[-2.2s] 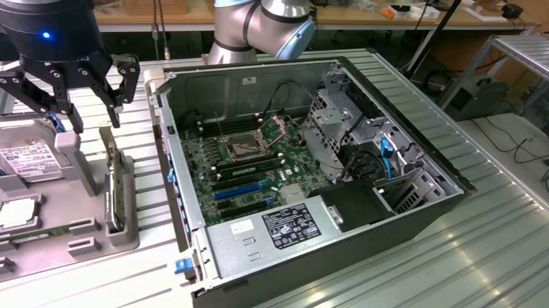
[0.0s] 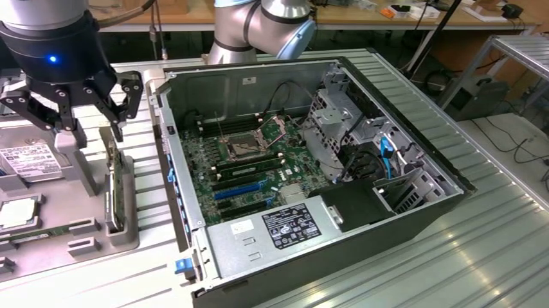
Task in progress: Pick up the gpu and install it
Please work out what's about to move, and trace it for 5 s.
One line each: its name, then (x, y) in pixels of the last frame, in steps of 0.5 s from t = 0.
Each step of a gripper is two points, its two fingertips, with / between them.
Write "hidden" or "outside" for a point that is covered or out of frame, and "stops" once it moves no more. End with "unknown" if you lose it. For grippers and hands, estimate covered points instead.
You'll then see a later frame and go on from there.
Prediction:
gripper: (117, 137)/(85, 142) (118, 142)/(85, 148) (119, 146)/(86, 152) (119, 146)/(86, 152) (119, 147)/(86, 153) (120, 150)/(88, 156) (121, 152)/(88, 158) (122, 157)/(90, 162) (123, 159)/(91, 165) (123, 161)/(92, 167) (124, 163)/(93, 169)

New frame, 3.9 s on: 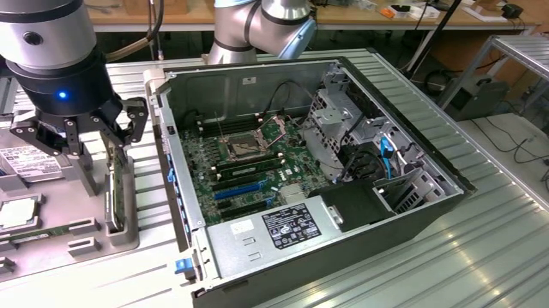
gripper: (122, 159)/(91, 164) (123, 161)/(92, 167) (124, 163)/(93, 169) (124, 164)/(94, 170) (125, 166)/(94, 172) (125, 169)/(94, 175) (123, 171)/(93, 177) (124, 175)/(94, 181) (125, 179)/(95, 185) (125, 181)/(96, 187) (125, 185)/(96, 191)

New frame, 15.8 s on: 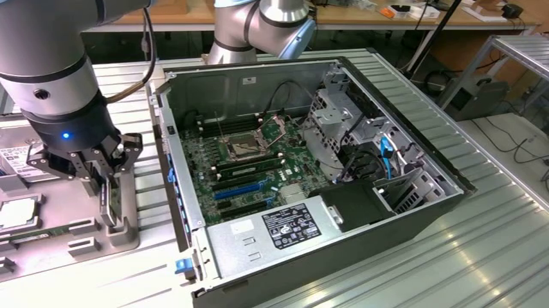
green graphics card: (110, 180) (109, 179) (109, 177) (108, 176) (107, 174) (106, 172) (105, 170) (105, 168) (103, 165) (102, 162) (101, 160)
gripper: (113, 184)/(101, 186) (113, 182)/(100, 184) (112, 181)/(99, 183) (111, 179)/(99, 181) (110, 176)/(97, 178) (109, 175)/(97, 176) (109, 172)/(96, 174) (108, 170)/(95, 172) (107, 166)/(93, 168) (105, 162)/(92, 164) (104, 159)/(91, 161)

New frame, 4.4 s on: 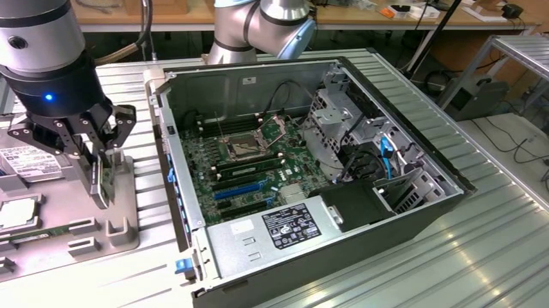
green graphics card: (102, 163) (101, 160) (100, 158) (99, 155) (98, 153) (97, 151) (96, 150) (95, 148) (94, 146) (94, 144) (93, 142)
gripper: (105, 163)/(92, 165) (104, 160)/(91, 162) (103, 157)/(90, 159) (102, 154)/(88, 156) (101, 152)/(87, 154) (100, 149)/(86, 151) (99, 146)/(85, 148) (98, 144)/(84, 145) (97, 142)/(83, 143) stops

